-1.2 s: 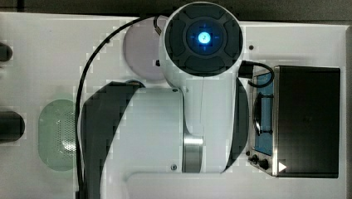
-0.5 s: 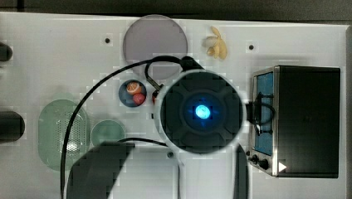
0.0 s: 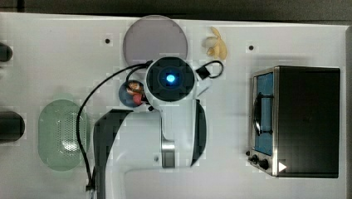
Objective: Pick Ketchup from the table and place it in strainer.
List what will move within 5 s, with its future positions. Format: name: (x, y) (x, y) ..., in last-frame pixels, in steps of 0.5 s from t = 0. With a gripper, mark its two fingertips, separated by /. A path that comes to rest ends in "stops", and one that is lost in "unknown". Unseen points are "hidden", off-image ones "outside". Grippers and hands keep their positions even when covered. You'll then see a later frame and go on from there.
gripper: (186, 107)/(156, 101) (181, 105)/(154, 109) (176, 104)/(152, 108) (175, 111)/(153, 115) (173, 111)/(157, 114) (174, 109)/(157, 113) (153, 88)/(130, 94) (82, 116)/(60, 120) (56, 138)/(35, 138) (68, 133)/(46, 132) (78, 122)/(52, 117)

